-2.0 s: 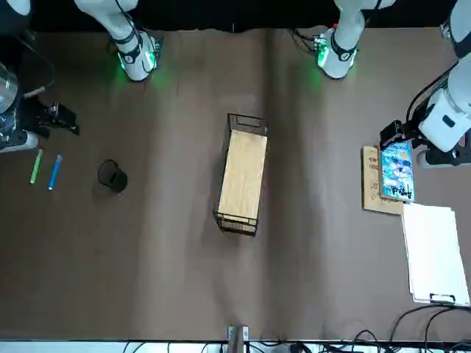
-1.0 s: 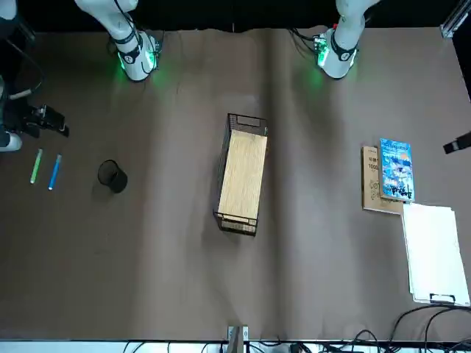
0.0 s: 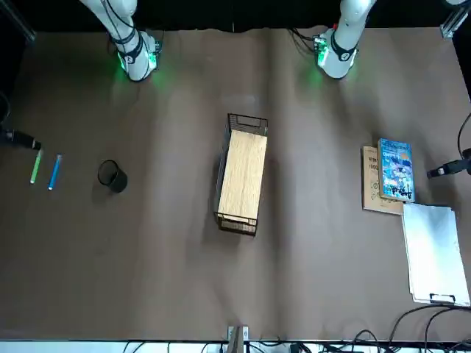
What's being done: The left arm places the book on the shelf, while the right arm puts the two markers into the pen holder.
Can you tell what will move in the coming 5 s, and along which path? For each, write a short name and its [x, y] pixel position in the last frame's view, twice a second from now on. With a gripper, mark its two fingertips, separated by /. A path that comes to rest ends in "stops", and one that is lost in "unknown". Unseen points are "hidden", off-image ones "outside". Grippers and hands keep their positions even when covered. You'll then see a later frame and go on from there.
blue illustrated book: [397, 170] [397, 170] [397, 170] [396, 170] [394, 169] [392, 169] [397, 171] [400, 172] [382, 167] [335, 162] [315, 166]
blue marker: [54, 172] [54, 172] [54, 172] [54, 172] [54, 172] [54, 172] [64, 177] [69, 170] [77, 169] [94, 175] [102, 178]
left gripper: [40, 144]/[39, 149] [39, 166]/[38, 171] [46, 175]/[45, 180] [57, 175]/[56, 180] [58, 174]/[57, 179] [57, 173]/[56, 178] [67, 179]/[66, 183] [71, 173]/[70, 176] [76, 169]/[74, 174] [93, 174]/[90, 180] [98, 175]/[96, 182]
right gripper: [428, 173]/[429, 177] [419, 177]/[421, 182] [413, 179]/[415, 183] [408, 180]/[410, 182] [405, 182]/[406, 184] [404, 182]/[406, 184] [413, 178]/[414, 180] [418, 176]/[419, 179] [402, 175]/[403, 178] [352, 175]/[354, 178] [333, 178]/[334, 181]

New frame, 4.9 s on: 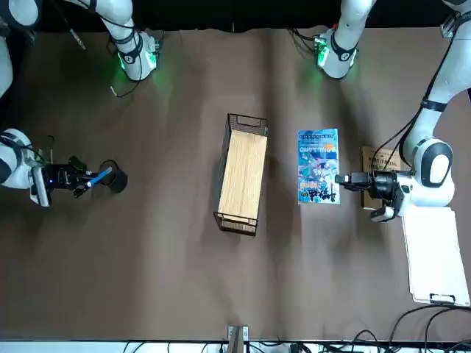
blue illustrated book: [318, 166] [308, 165] [291, 161] [276, 159] [267, 164] [263, 169] [260, 171] [257, 171] stops
blue marker: [99, 177] [108, 179] stops
green marker: [36, 166] [36, 166] [36, 166] [36, 166] [36, 166] [36, 166] [36, 166] [36, 166] [39, 168] [43, 171] [52, 168]
left gripper: [98, 175]/[95, 182] [99, 174]/[98, 184] [88, 177]/[89, 187] [75, 179]/[77, 188] [57, 176]/[57, 183] [30, 168]/[30, 173] [28, 166]/[27, 171] [37, 169]/[37, 173] [42, 172]/[42, 176] [45, 174]/[45, 178] [53, 170]/[51, 176]
right gripper: [336, 178]/[337, 181] [325, 178]/[327, 181] [307, 175]/[308, 177] [291, 173]/[292, 176] [282, 177]/[283, 180] [278, 181]/[279, 184] [275, 183]/[275, 186] [272, 184]/[273, 187] [270, 184]/[271, 187] [269, 186]/[271, 189] [277, 190]/[278, 195]

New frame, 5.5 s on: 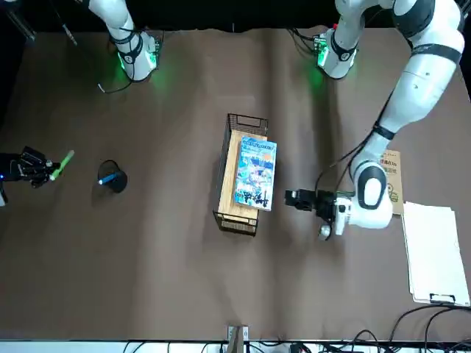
green marker: [62, 165] [89, 170] [96, 174] [102, 175] [109, 176] stops
left gripper: [60, 165]/[57, 174] [87, 169]/[84, 175] [93, 173]/[92, 179] [91, 172]/[92, 181] [89, 171]/[91, 182] [78, 172]/[81, 182] [75, 167]/[75, 176] [75, 157]/[73, 164] [74, 144]/[73, 151] [73, 132]/[73, 138] [72, 130]/[72, 136]
right gripper: [286, 194]/[286, 201] [305, 194]/[305, 198] [325, 196]/[326, 201] [357, 171]/[359, 177] [389, 146]/[392, 153] [387, 141]/[389, 147] stops

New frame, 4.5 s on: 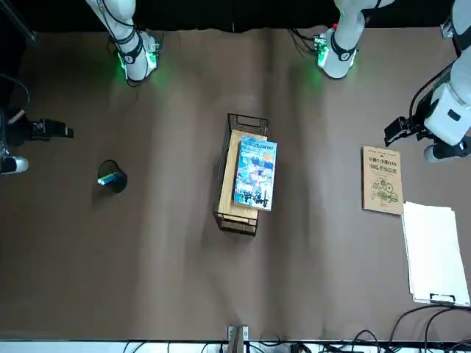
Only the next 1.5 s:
left gripper: [73, 131]/[73, 137] [73, 130]/[72, 136] [74, 127]/[72, 133] [65, 118]/[63, 124]

